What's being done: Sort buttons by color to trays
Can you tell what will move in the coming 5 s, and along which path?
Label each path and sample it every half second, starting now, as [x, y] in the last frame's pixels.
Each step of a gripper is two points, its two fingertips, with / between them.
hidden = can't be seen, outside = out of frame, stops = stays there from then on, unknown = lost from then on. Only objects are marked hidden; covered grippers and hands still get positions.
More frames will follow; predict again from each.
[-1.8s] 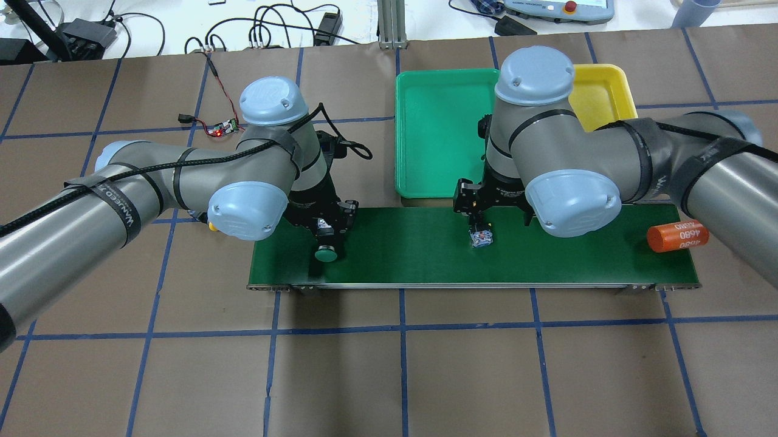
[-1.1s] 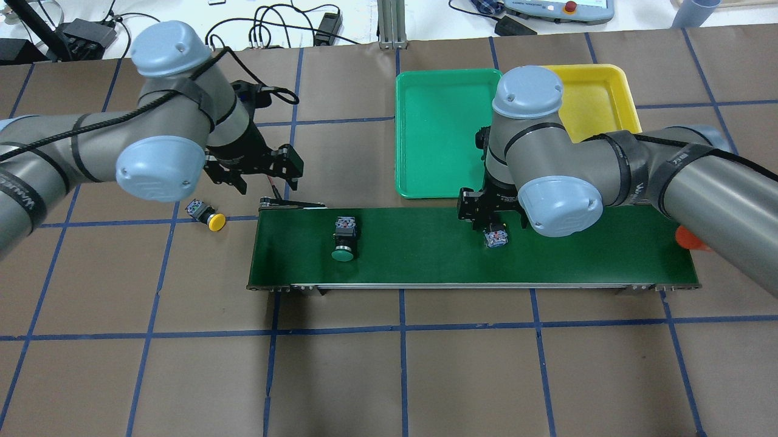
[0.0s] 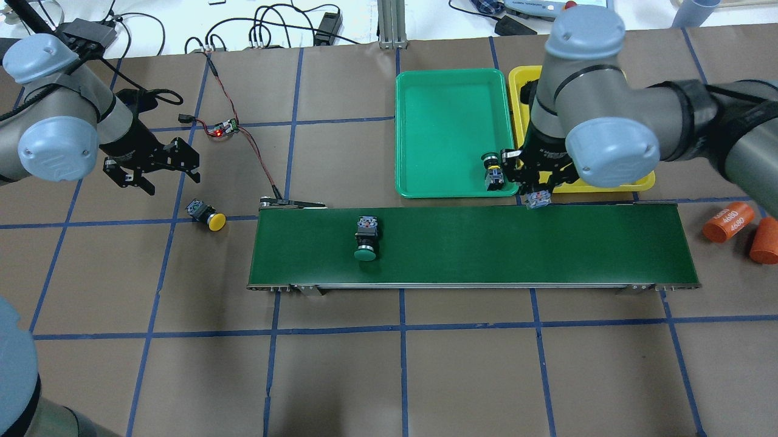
green push button: [366, 239] [377, 238] [387, 238] [398, 238] [410, 238] [420, 238] [431, 238] [443, 238] [454, 238] [465, 238] [476, 238]
yellow push button: [536, 191] [591, 152] [600, 146] [584, 156] [583, 157] [583, 157] [583, 157] [583, 157] hidden hidden hidden
yellow push button: [205, 215] [205, 215] [205, 215] [204, 215] [206, 205] [231, 195] [310, 228] [322, 238] [333, 239] [344, 239] [355, 239]
robot's left gripper: [157, 192]/[198, 180] [174, 211]/[211, 191] [188, 221]/[221, 200] [196, 212]/[212, 203] [180, 201]/[199, 193] [229, 187]/[249, 184] [306, 221]/[327, 225] [312, 225]/[336, 228] [281, 205]/[328, 206] [158, 128]/[215, 121] [115, 92]/[180, 79]
robot's right gripper: [526, 190]/[549, 190] [581, 150]/[602, 151] [591, 146]/[611, 147] [584, 146]/[615, 148] [587, 134]/[635, 136] [605, 140]/[665, 142] [576, 166]/[634, 169] [552, 186]/[606, 189] [511, 188]/[563, 190] [478, 200]/[527, 201] [465, 212]/[513, 213]

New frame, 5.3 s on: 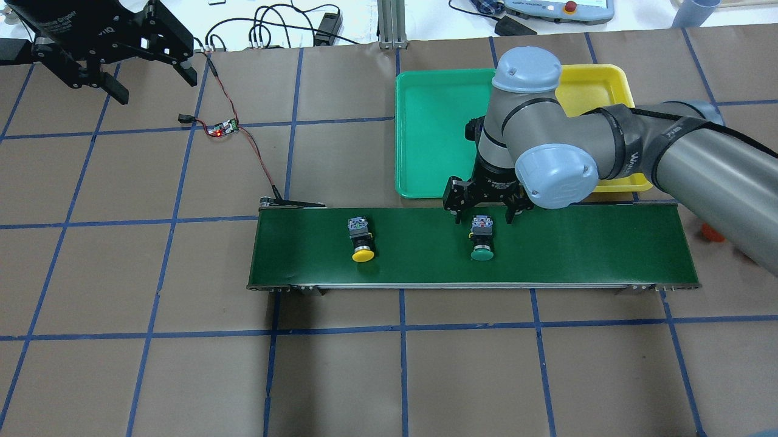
green push button: [481, 238] [491, 234] [494, 210] [478, 156] [470, 141] [466, 145] [462, 149] stops
yellow push button: [361, 239] [372, 239] [382, 239] [394, 239] [405, 239] [416, 239] [426, 239] [437, 239] [448, 239] [457, 239] [469, 238]
robot's left gripper: [130, 99]/[193, 82] [134, 113]/[197, 93] [167, 138]/[228, 122] [170, 154]/[230, 145] [168, 156]/[228, 150] [169, 155]/[229, 149] [171, 156]/[230, 151] stops
robot's right gripper: [461, 219]/[507, 219] [478, 229]/[500, 229] [482, 199]/[503, 199] [467, 134]/[487, 133] [460, 132]/[480, 132] [455, 123]/[499, 124] [476, 135]/[529, 135] [483, 182]/[535, 183] [467, 200]/[516, 202] [453, 215]/[500, 217] [444, 225]/[489, 226]

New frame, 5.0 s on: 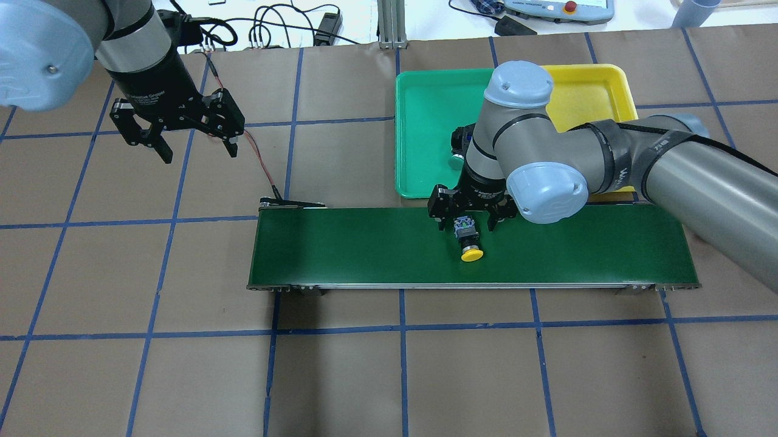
yellow push button: [468, 239] [500, 210] [531, 180] [563, 151] [557, 148] [549, 147] stops
robot's left gripper: [174, 159]/[233, 153] [174, 157]/[233, 151] [172, 154]/[232, 147] [171, 151]/[231, 145] [170, 147]/[230, 141] [169, 142]/[229, 136] stops
robot's right gripper: [444, 225]/[490, 226] [457, 230]/[480, 230] [488, 198]/[510, 198] [549, 142]/[571, 142] [553, 119]/[574, 119] [546, 120]/[571, 120] [543, 110]/[589, 109] [557, 110]/[612, 110] [550, 160]/[615, 161] [525, 203]/[593, 203] [532, 201]/[599, 202]

